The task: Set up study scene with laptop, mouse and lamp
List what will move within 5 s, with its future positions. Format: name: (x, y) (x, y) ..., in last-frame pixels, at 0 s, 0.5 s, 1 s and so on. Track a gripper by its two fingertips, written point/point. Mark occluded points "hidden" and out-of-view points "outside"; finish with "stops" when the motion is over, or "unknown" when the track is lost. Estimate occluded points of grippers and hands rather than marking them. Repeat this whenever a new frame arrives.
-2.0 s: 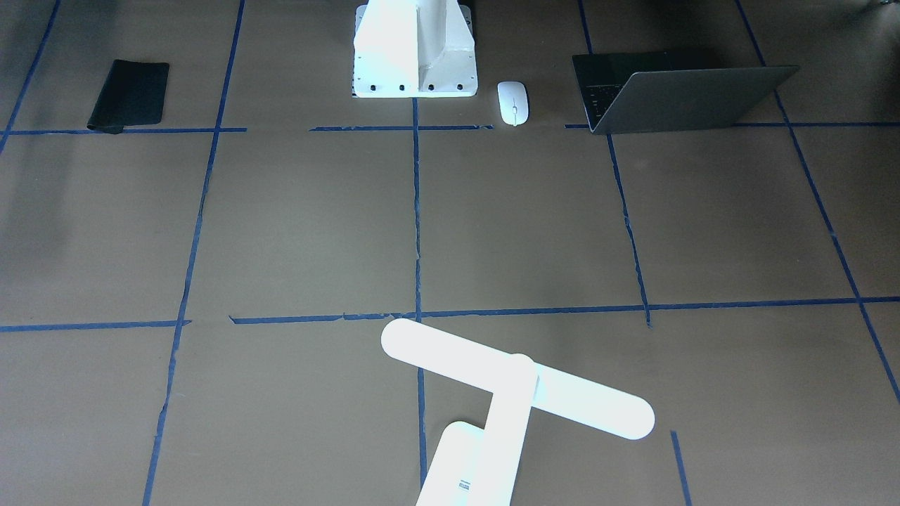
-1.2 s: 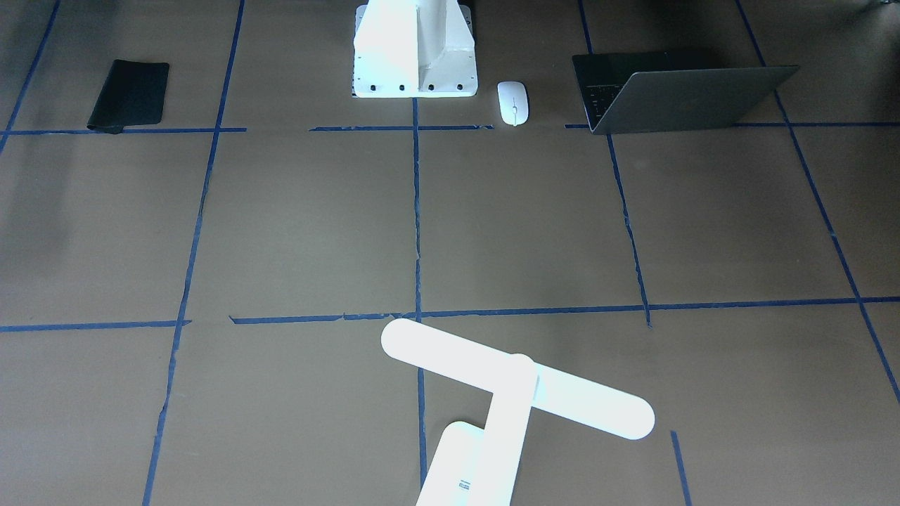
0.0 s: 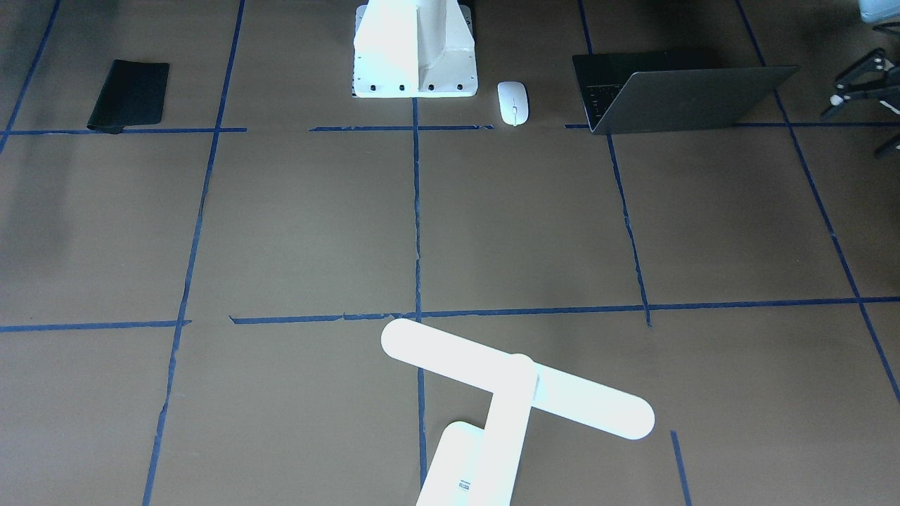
grey laptop: (674, 93) (674, 93) (674, 93) (674, 93) (674, 94) (675, 97) (674, 111) (671, 152) (616, 207) (559, 263) (531, 287)
robot's left gripper: (868, 153)/(818, 119) (748, 116)/(714, 74) (705, 97)/(682, 54) (702, 96)/(685, 57) (695, 101)/(684, 75) (685, 91)/(684, 89) (685, 102)/(684, 100) (668, 137)/(668, 134) (630, 210)/(629, 207) (560, 295)/(559, 291) (529, 329)/(527, 324)

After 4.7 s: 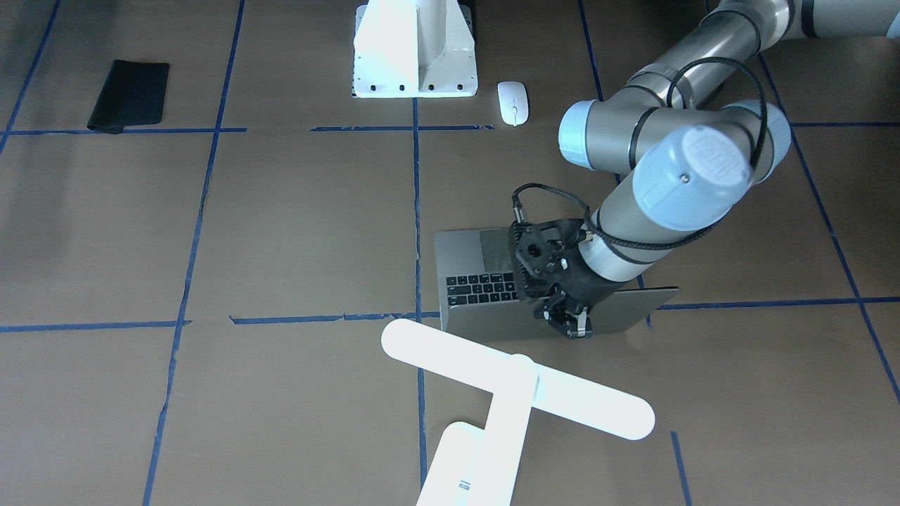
robot's left gripper: (542, 315)/(541, 311) (529, 336)/(526, 319) (574, 334)/(558, 275) (649, 264)/(619, 208) (737, 213)/(680, 181) (849, 195)/(789, 182) (890, 183)/(831, 173) stops
robot's right gripper: outside outside outside outside outside outside outside (71, 109)/(22, 114) (76, 107)/(32, 113) (99, 112)/(56, 115) (99, 110)/(60, 112)

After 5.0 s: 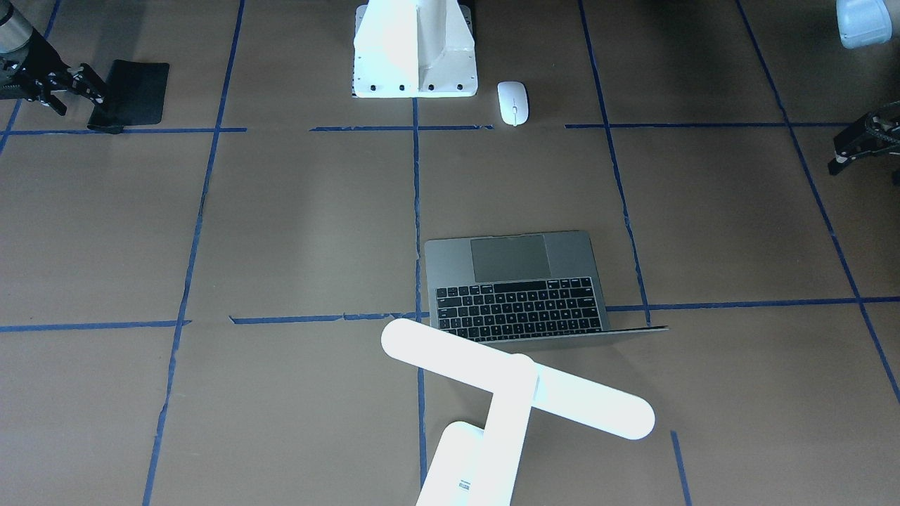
black mouse pad: (131, 94) (131, 94) (132, 94) (137, 92) (165, 108) (206, 134) (246, 159) (296, 216) (346, 275) (382, 317) (380, 318)
robot's left gripper: (890, 180)/(832, 171) (889, 180)/(831, 170) (889, 180)/(831, 170) (889, 180)/(831, 170) (889, 180)/(831, 170) (889, 180)/(831, 170) (889, 180)/(831, 171) (888, 180)/(830, 171) (888, 180)/(830, 171) (877, 178)/(821, 167) (862, 176)/(806, 162)
robot's right gripper: (99, 110)/(60, 112) (105, 107)/(71, 110) (106, 109)/(79, 111) (111, 108)/(94, 110) (115, 105)/(114, 105) (147, 118)/(146, 118) (210, 161)/(209, 162) (286, 235)/(285, 235) (340, 311)/(339, 311) (358, 328)/(345, 326) (326, 325)/(280, 320)

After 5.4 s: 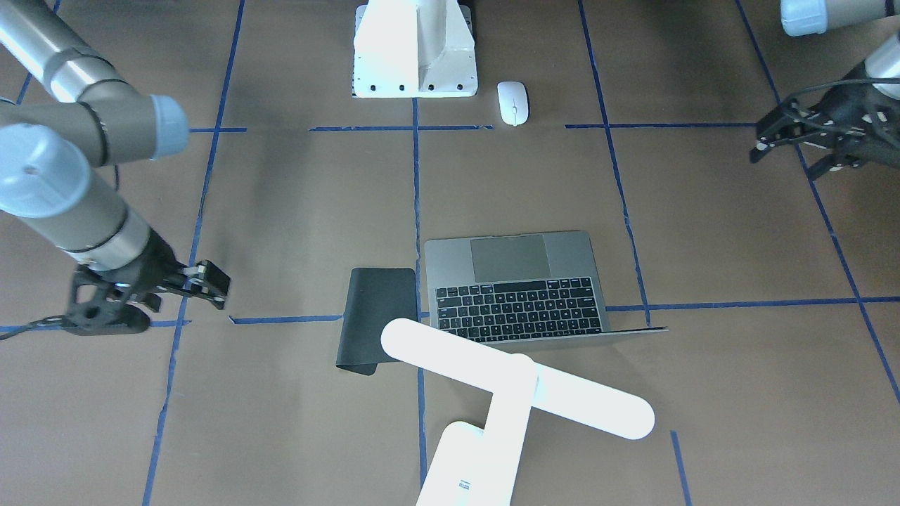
white computer mouse: (513, 103) (513, 103) (513, 103) (513, 103) (513, 103) (513, 103) (513, 103) (503, 111) (470, 139) (436, 167) (407, 202)
robot's left gripper: (808, 175)/(754, 160) (687, 177)/(638, 168) (589, 138)/(545, 134) (556, 114)/(515, 112) (539, 98)/(499, 98) (533, 90)/(493, 88) (527, 93)/(488, 92) (525, 98)/(492, 97) (518, 102)/(491, 101) (475, 135)/(446, 132) (405, 206)/(372, 203)
robot's right gripper: (229, 305)/(171, 307) (49, 262)/outside outside outside outside stops

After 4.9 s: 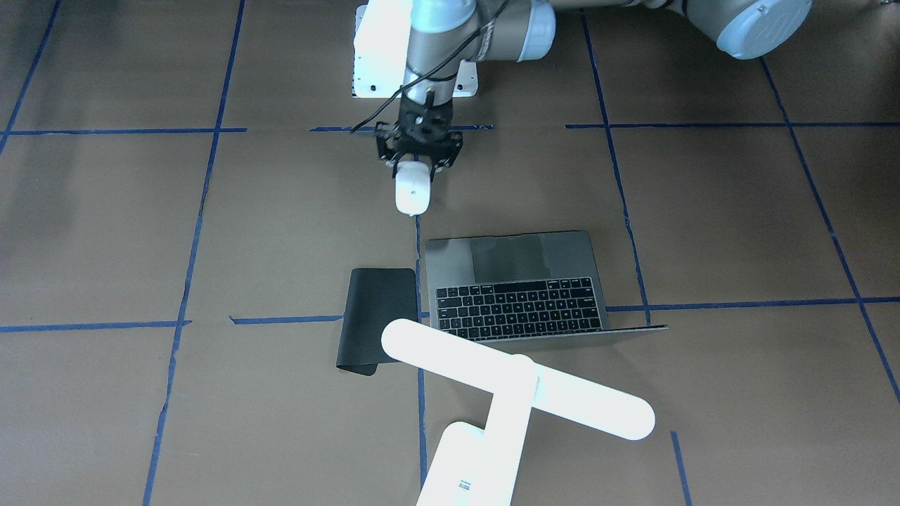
white computer mouse: (412, 187) (393, 240) (374, 294) (365, 312) stops
robot's left gripper: (425, 185)/(393, 181) (369, 260)/(334, 258) (378, 294)/(344, 293) (380, 303)/(345, 301) (384, 299)/(331, 296) (400, 265)/(347, 260) (491, 204)/(439, 195) (631, 192)/(577, 176) (834, 192)/(774, 174) outside outside

